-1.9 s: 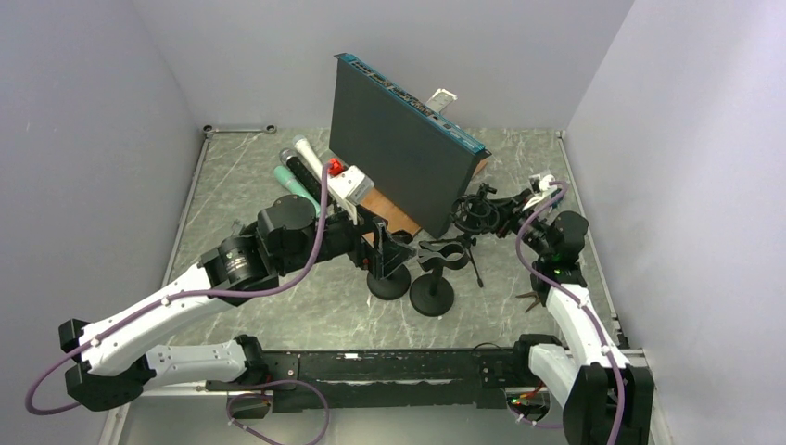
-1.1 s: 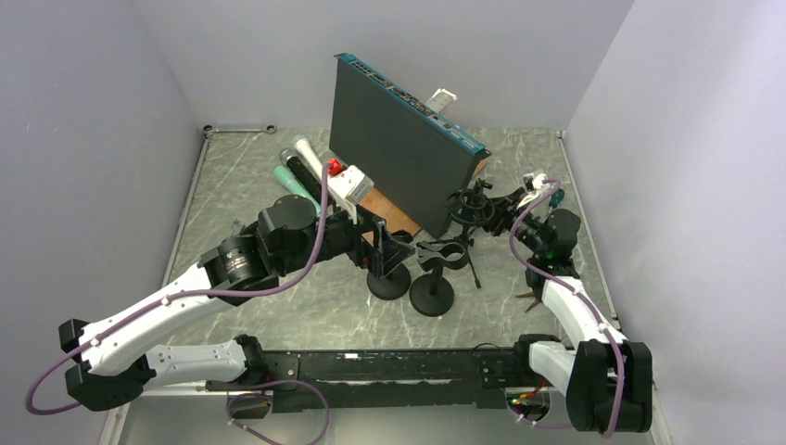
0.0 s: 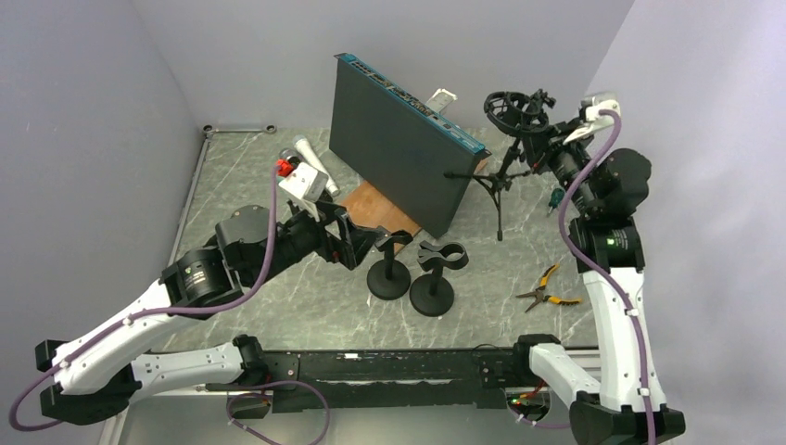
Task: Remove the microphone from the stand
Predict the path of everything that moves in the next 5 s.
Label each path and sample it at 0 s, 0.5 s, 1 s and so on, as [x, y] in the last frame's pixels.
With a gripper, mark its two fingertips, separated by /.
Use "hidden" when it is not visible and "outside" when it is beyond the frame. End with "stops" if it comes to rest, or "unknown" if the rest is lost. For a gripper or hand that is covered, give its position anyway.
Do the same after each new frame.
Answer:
black tripod microphone stand with shock mount: [508, 144] [458, 113] [345, 154] [311, 203] [290, 241] [293, 254] [293, 255] [290, 253] stops
robot's left gripper: [345, 209]/[379, 230] [300, 210]/[340, 222] [244, 224]/[285, 229] [211, 245]/[247, 249] [185, 256]/[222, 257] [202, 252]/[237, 253] [232, 257]/[265, 254] [243, 256]/[276, 253] [232, 248]/[263, 246] stops
robot's right gripper: [521, 124]/[524, 123] [477, 86]/[480, 84] [331, 131]/[334, 129] [307, 179]/[310, 177] [301, 217]/[304, 216] [305, 241]/[312, 237] [300, 274]/[331, 255] [312, 305]/[339, 276] [323, 279]/[340, 263] [311, 260]/[327, 247] [314, 264]/[325, 253]

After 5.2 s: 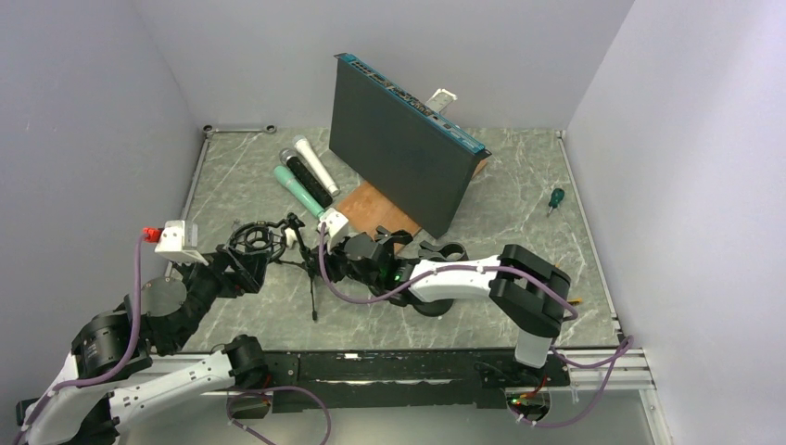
robot's right gripper: [310, 261]/[320, 251] [309, 259]/[319, 248] [307, 257]/[313, 250] [308, 256]/[311, 251] [307, 254]/[309, 248] [307, 283]/[319, 255] [312, 253]/[330, 232] [300, 260]/[314, 240] [299, 260]/[306, 250] [298, 260]/[306, 248] [292, 254]/[297, 247]

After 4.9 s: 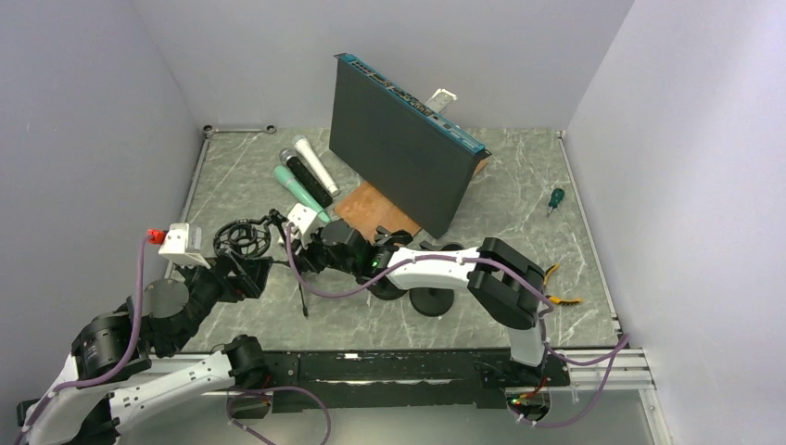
black tripod microphone stand with shock mount: [271, 248] [281, 242] [290, 237] stops
robot's left gripper: [236, 257]/[269, 257] [237, 259]/[273, 262] [232, 266]/[269, 268] [228, 261]/[263, 262] [228, 255]/[264, 254] [232, 253]/[267, 253] [232, 253]/[267, 253] [231, 253]/[265, 253] [221, 255]/[253, 254] stops
robot's right gripper: [292, 254]/[297, 247] [305, 251]/[308, 244] [316, 244]/[319, 238] [312, 276]/[329, 250] [312, 247]/[342, 229] [310, 251]/[330, 238] [315, 245]/[322, 239] [312, 247]/[317, 241] [315, 245]/[318, 239] [312, 262]/[323, 242] [314, 253]/[336, 233]

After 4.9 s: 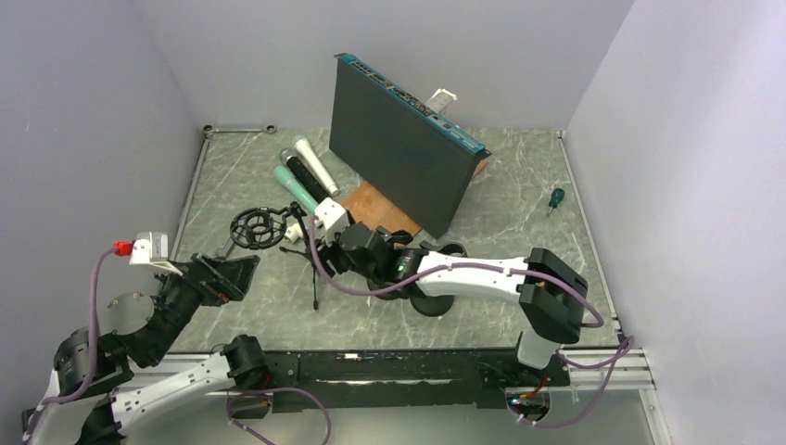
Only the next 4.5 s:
black tripod microphone stand with shock mount: [287, 241] [287, 241] [285, 240] [282, 239] [286, 240] [286, 240] [286, 240] [293, 249] [302, 259] [302, 259]
robot's left gripper: [223, 257]/[255, 256] [224, 258]/[256, 256] [225, 258]/[256, 256] [224, 257]/[256, 256] [223, 256]/[255, 254] [227, 254]/[259, 252] [231, 254]/[263, 253] [232, 255]/[263, 254] [234, 252]/[267, 252] [283, 200]/[324, 210]
robot's right gripper: [314, 256]/[334, 235] [308, 245]/[327, 230] [315, 241]/[316, 240] [316, 245]/[318, 241] [315, 257]/[321, 241] [315, 254]/[336, 229] [296, 193]/[327, 174] [297, 220]/[324, 201] [315, 215]/[346, 195] [438, 197]/[481, 187]

